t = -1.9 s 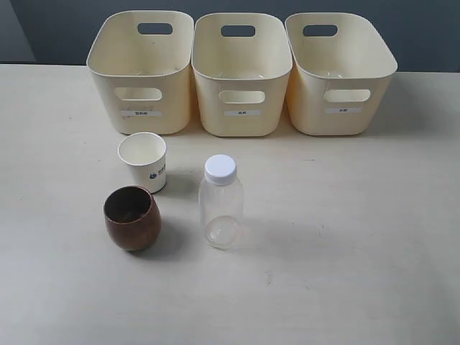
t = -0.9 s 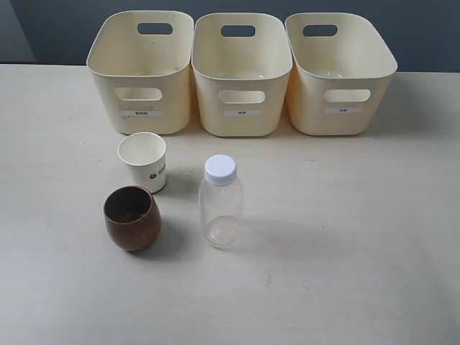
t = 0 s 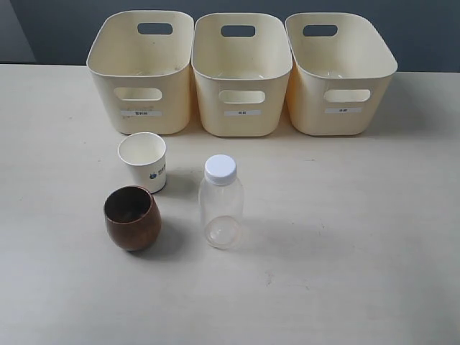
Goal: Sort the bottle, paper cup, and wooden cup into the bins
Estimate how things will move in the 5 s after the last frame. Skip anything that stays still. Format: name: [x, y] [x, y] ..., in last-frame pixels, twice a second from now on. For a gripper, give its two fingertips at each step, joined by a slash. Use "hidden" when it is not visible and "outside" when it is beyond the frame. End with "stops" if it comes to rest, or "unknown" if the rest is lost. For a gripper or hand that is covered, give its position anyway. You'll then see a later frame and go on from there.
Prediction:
robot's right gripper: outside outside outside [258, 25]/[262, 22] [180, 115]/[230, 76] [176, 155]/[226, 116] [179, 172]/[231, 131] [183, 174]/[234, 134] [190, 173]/[240, 135] [184, 180]/[234, 144] [205, 181]/[236, 158]

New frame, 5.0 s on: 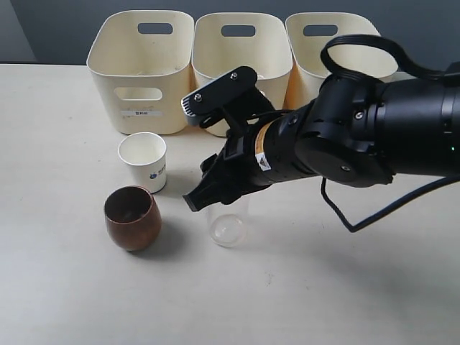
clear plastic bottle with white cap: [227, 200] [230, 193] [173, 109] [99, 16] [130, 5] [144, 30] [154, 64] [161, 87] [159, 91] hidden hidden
robot's right gripper: [205, 181]/[236, 158] [209, 176]/[235, 156] [161, 89]/[193, 64] outside outside [134, 6]/outside [141, 15]/[168, 0] [141, 17]/[173, 2] [77, 32]/[92, 13] [100, 91]/[110, 71] [118, 157]/[123, 137]

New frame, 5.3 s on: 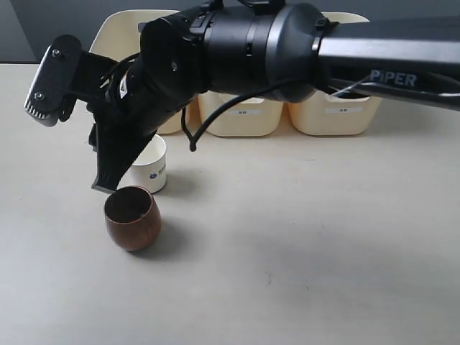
white paper cup: [144, 162] [144, 162] [144, 162] [144, 162] [144, 162] [145, 160] [148, 156] [145, 138] [170, 66] [202, 31] [214, 60]
robot's right gripper: [100, 151]/[107, 129] [89, 173]/[108, 126] [108, 155]/[132, 116] [108, 157]/[134, 120] [113, 167]/[138, 131] [117, 170]/[138, 138] [128, 153]/[129, 151] [127, 140]/[128, 139] [122, 57]/[123, 55] [179, 16]/[179, 15] [209, 33]/[210, 31]

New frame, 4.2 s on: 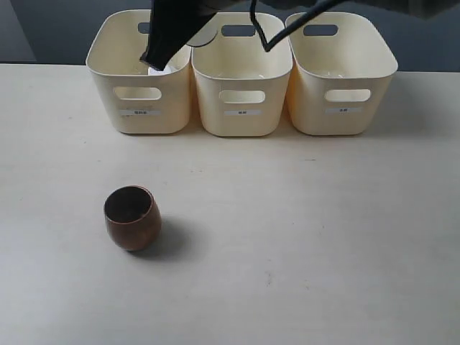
white paper cup: [195, 16] [208, 45] [220, 74] [232, 103] [232, 103] [232, 103] hidden hidden hidden [232, 103] [232, 103]
brown wooden cup: [132, 218] [132, 218] [132, 218] [132, 218] [132, 218] [132, 218] [132, 218] [134, 214] [135, 208] [142, 167] [190, 78]
robot's right gripper: [162, 1]/outside [201, 31]/[202, 30] [218, 42]/[219, 41] [222, 54]/[241, 33] [142, 50]/[161, 20] [122, 210]/[126, 179] [124, 246]/[128, 206] [121, 244]/[126, 203] [125, 247]/[128, 218] [130, 212]/[131, 207] [174, 93]/[175, 86]

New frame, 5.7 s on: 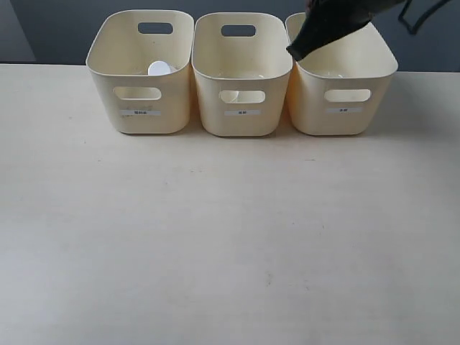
brown wooden cup: [330, 6] [337, 37] [340, 47] [339, 63] [339, 82] [347, 97] [348, 92] [349, 99] stops
robot's right gripper: [316, 23]/[320, 19] [318, 50]/[322, 48] [320, 57]/[324, 55] [316, 65]/[332, 57] [336, 32]/[344, 29] outside outside outside outside outside outside

